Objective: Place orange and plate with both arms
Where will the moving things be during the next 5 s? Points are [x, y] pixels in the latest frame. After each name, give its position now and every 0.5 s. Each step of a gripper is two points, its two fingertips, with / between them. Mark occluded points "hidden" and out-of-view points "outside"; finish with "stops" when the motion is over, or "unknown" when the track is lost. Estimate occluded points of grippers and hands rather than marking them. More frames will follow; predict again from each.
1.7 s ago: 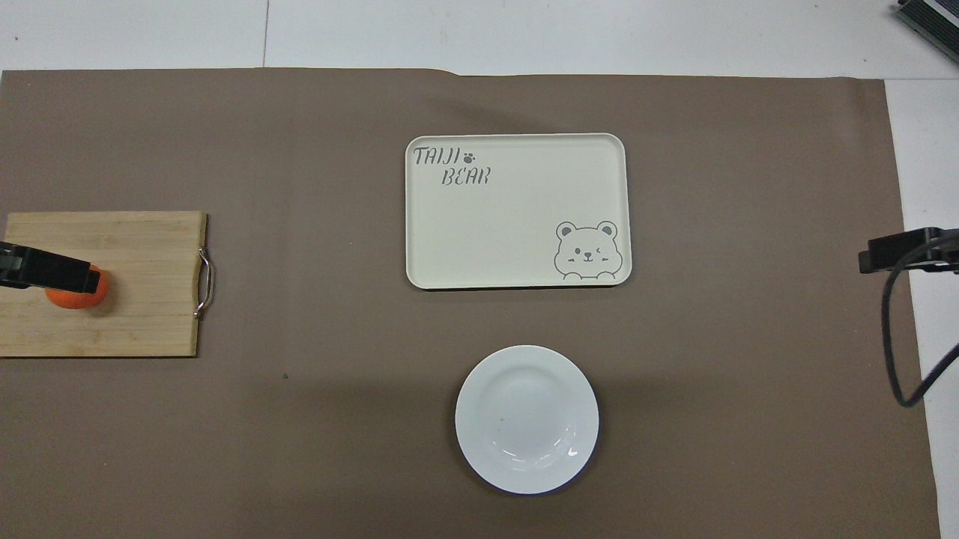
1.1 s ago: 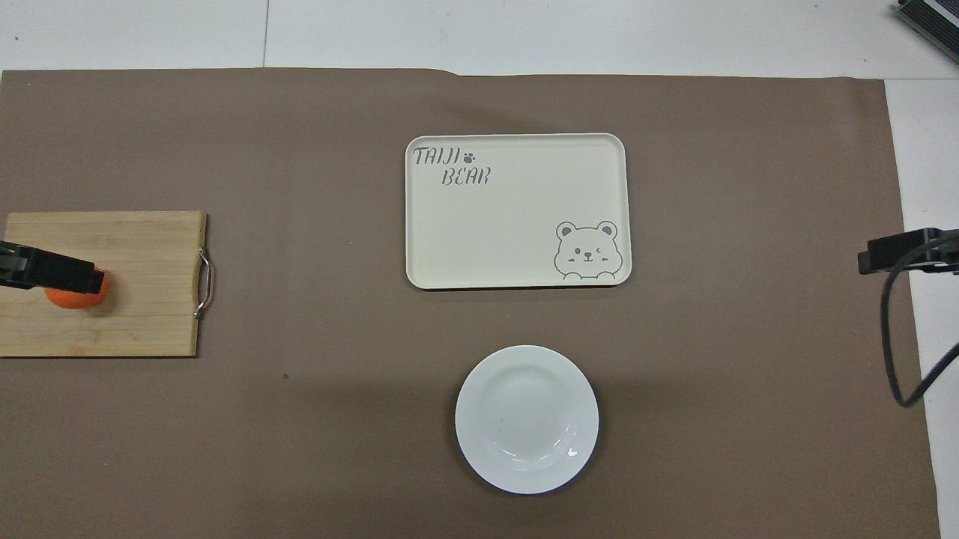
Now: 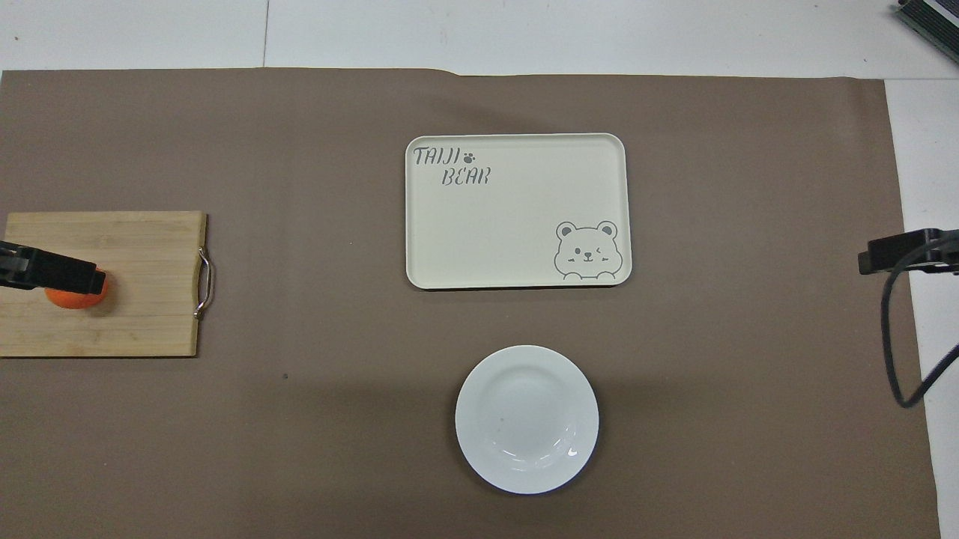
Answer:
robot's left gripper: [93, 281]/[7, 269] [93, 281]/[7, 269] [87, 277]/[1, 266] [73, 254]/outside [41, 240]/outside [68, 240]/[11, 237] [85, 257]/[32, 257] [98, 271]/[47, 273] [96, 276]/[46, 279] [94, 276]/[54, 278] [97, 264]/[55, 263]

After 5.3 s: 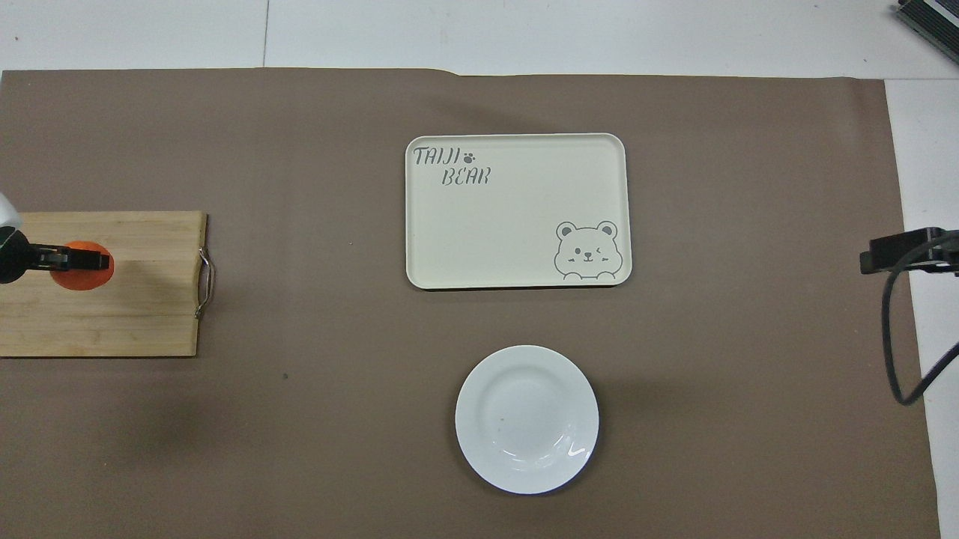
orange: [82, 265] [307, 269] [412, 305] hidden hidden hidden [526, 416] stops
robot's left gripper: [143, 245]/[100, 238] [321, 260]/[276, 257] [484, 318]/[437, 319] [542, 390]/[498, 387] [542, 406]/[499, 403] [546, 401]/[491, 397] [498, 344]/[437, 344] [376, 287]/[314, 281] [211, 274]/[143, 255] [99, 274]/[15, 253] [95, 247]/[10, 225]
robot's right gripper: [955, 266]/[868, 264] [955, 266]/[868, 264] [955, 266]/[868, 264] [955, 267]/[867, 264] [955, 267]/[867, 264] [955, 267]/[868, 264] [953, 267]/[865, 264] [915, 271]/[836, 267] [814, 285]/[756, 274] [735, 307]/[691, 296] [667, 327]/[631, 325]

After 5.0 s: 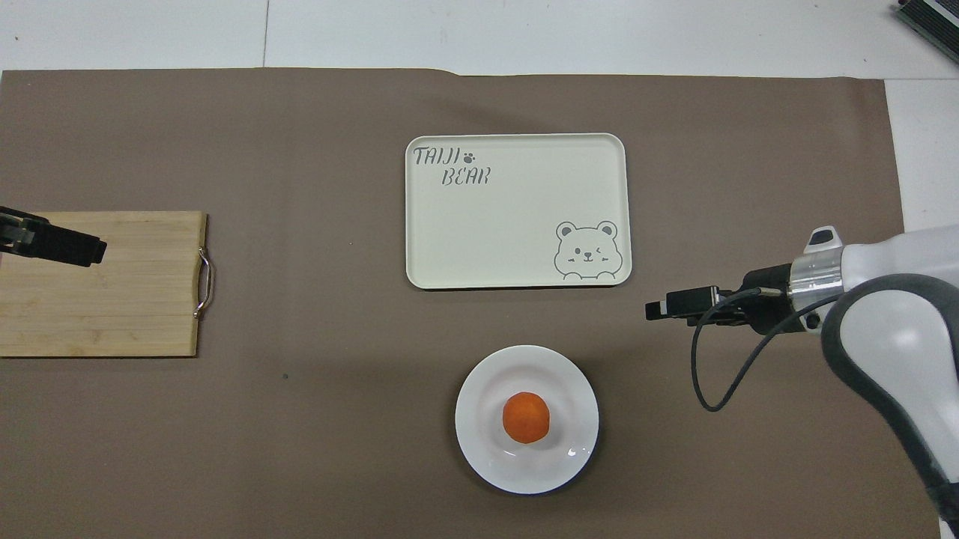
orange: [526, 416] [526, 416] [526, 416] [526, 416] [526, 416] [522, 414] [512, 409] [494, 410] [477, 400] [465, 381] [466, 304]
white round plate: [527, 419] [527, 419] [527, 419] [527, 419] [527, 419] [525, 419] [518, 419] [515, 416] [510, 397] [499, 368] [502, 309]
robot's left gripper: [95, 248]/[10, 226] [82, 258]/outside [69, 266]/outside [76, 264]/outside [89, 264]/[6, 249] [100, 273]/[19, 258] [106, 295]/[26, 279] [126, 302]/[48, 284] [123, 302]/[45, 284] [118, 299]/[39, 281] [116, 291]/[36, 274]
robot's right gripper: [664, 329]/[628, 327] [637, 361]/[608, 364] [612, 390]/[583, 394] [602, 407]/[575, 409] [587, 419]/[559, 421] [579, 420]/[558, 422] [569, 421]/[563, 421] [566, 419]/[565, 420] [565, 402]/[564, 402] [554, 376]/[552, 376] [557, 326]/[555, 326]

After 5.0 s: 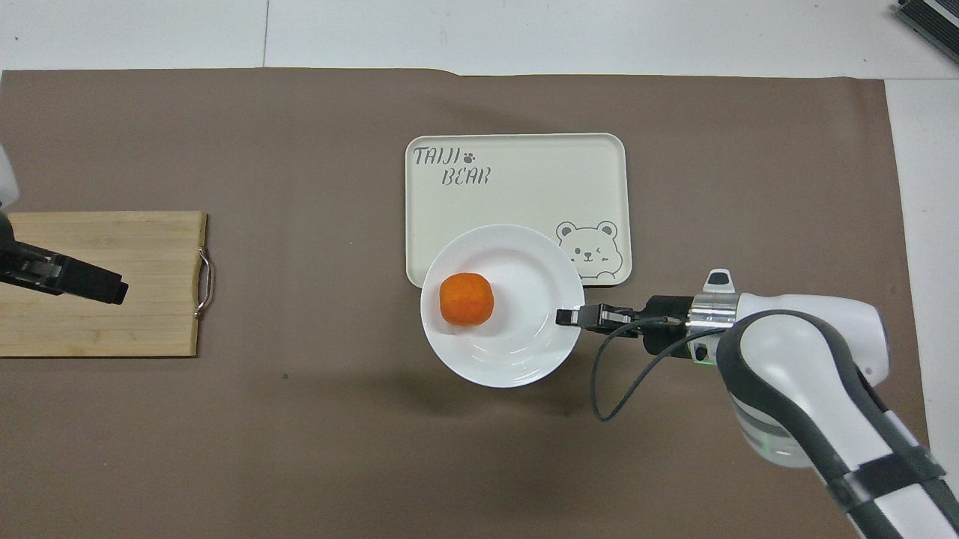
orange: [466, 299] [484, 263] [505, 184] [487, 149] [470, 169] [472, 189] [479, 202] [482, 212] stops
white round plate: [502, 305] [520, 266] [538, 190] [517, 166] [501, 177] [502, 192] [508, 215] stops
robot's right gripper: [558, 321]/[557, 321] [592, 264]/[591, 264] [594, 201]/[593, 200] [557, 185]/[556, 184] [548, 194]/[547, 193] [552, 220]/[551, 219] [559, 231]/[558, 230] [569, 227]/[557, 219] [606, 216]/[577, 200] [657, 204]/[615, 189] [711, 229]/[657, 220]

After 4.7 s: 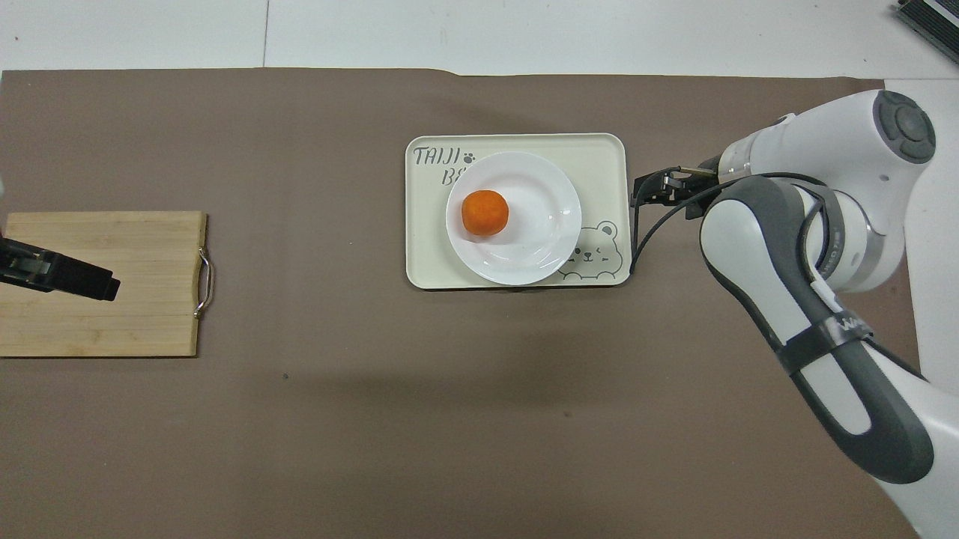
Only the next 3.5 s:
robot's right gripper: [681, 210]/[632, 198] [754, 247]/[695, 238] [815, 290]/[749, 280] [884, 301]/[812, 289] [935, 286]/[854, 276] outside/[894, 292] outside/[892, 281] outside/[885, 287]

